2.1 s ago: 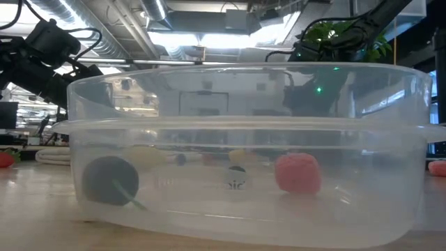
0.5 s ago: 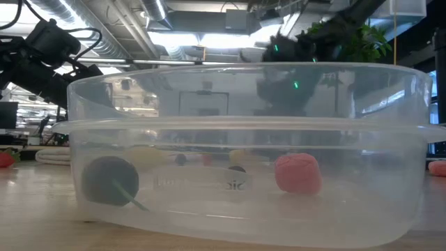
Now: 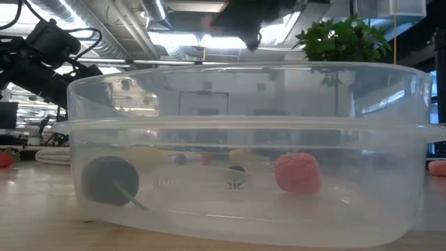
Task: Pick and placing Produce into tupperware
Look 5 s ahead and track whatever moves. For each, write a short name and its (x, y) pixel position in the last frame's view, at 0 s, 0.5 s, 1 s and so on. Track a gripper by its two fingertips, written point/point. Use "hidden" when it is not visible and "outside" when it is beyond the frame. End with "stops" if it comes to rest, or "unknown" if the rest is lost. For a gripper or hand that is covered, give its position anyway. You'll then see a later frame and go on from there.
large pink toy fruit: (213, 24) (212, 10) (218, 114) (220, 134) (213, 151) (204, 165) (180, 170) (162, 173) stops
robot's right gripper: (214, 22)/(213, 30) (216, 21)/(209, 33) (228, 139)/(223, 145) (229, 144)/(224, 150) (231, 143)/(223, 152) (233, 143)/(224, 153) (231, 102)/(223, 116) (279, 60)/(278, 65) (318, 78)/(322, 78) (332, 138)/(337, 138) (334, 149)/(339, 150)

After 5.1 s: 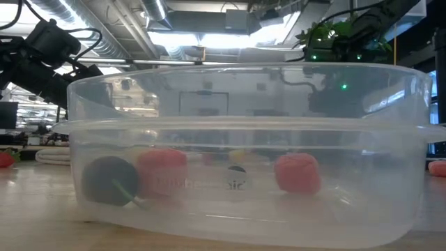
robot's right gripper: (333, 152)/(339, 152) (337, 164)/(344, 165) (325, 160)/(330, 160) (318, 157)/(324, 157) (317, 157)/(327, 158) (318, 158)/(330, 158) (319, 166)/(331, 166) (323, 167)/(330, 167) (325, 167)/(328, 167) (282, 130)/(284, 132) (234, 15)/(232, 22)

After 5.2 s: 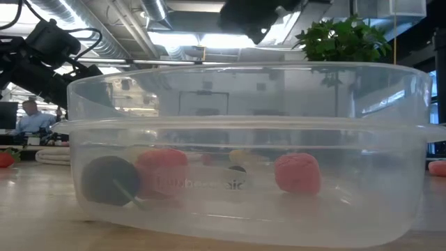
small dark blueberry: hidden hidden hidden hidden hidden (249, 174) (263, 174) (268, 174) (265, 174) stops
clear plastic tupperware: (249, 152) (249, 152) (247, 152) (242, 151) stops
robot's right gripper: (226, 21)/(222, 28) (230, 117)/(225, 120) (236, 168)/(232, 168) (237, 168)/(231, 168) (237, 168)/(231, 169) (236, 167)/(229, 168) (233, 134)/(221, 141) (282, 44)/(274, 58) (373, 51)/(378, 54) (408, 122)/(422, 122) (396, 138)/(415, 139)

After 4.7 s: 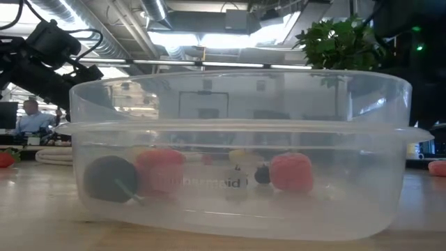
small pink toy fruit: (438, 168) (438, 168) (438, 168) (439, 168) (440, 169) (438, 168) hidden hidden hidden (227, 103) (229, 116)
robot's right gripper: (407, 137)/(424, 136) (409, 141)/(429, 142) (429, 144)/(433, 143) outside outside (412, 164)/(411, 164) (286, 0)/(282, 11) outside/(241, 1) (214, 29)/(207, 41) (230, 106)/(223, 114) (241, 134)/(231, 140)

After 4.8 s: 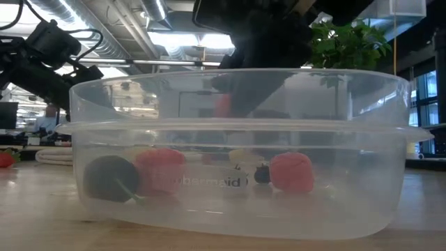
small pink toy fruit: (229, 110) (229, 125) (231, 126) (234, 140) (238, 154) (240, 165) stops
robot's right gripper: (236, 121)/(228, 128) (234, 134)/(226, 140) (235, 134)/(227, 140) (236, 133)/(226, 141) (237, 129)/(221, 141) (255, 54)/(242, 77) (302, 68)/(304, 74) (334, 120)/(341, 121) (350, 144)/(357, 143) (351, 147)/(362, 145) (346, 147)/(362, 145)

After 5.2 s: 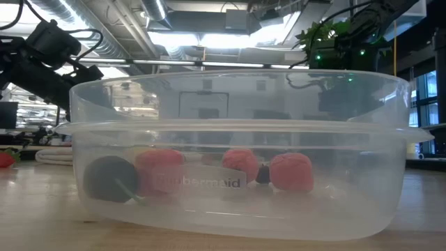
small pink toy fruit: (240, 165) (240, 165) (240, 165) (240, 165) (240, 165) (240, 165) (240, 165) (240, 165) (240, 165) (249, 165) (252, 165)
dark blackberry: hidden hidden hidden hidden hidden hidden hidden (215, 56) (214, 93) (215, 136) (218, 150)
robot's right gripper: (347, 147)/(361, 145) (356, 160)/(370, 157) (356, 169)/(368, 167) (356, 169)/(364, 168) (355, 168)/(361, 168) (283, 110)/(284, 119) outside/(253, 2) (222, 9)/(217, 23) (212, 101)/(205, 108) (220, 153)/(212, 155) (220, 154)/(212, 156)

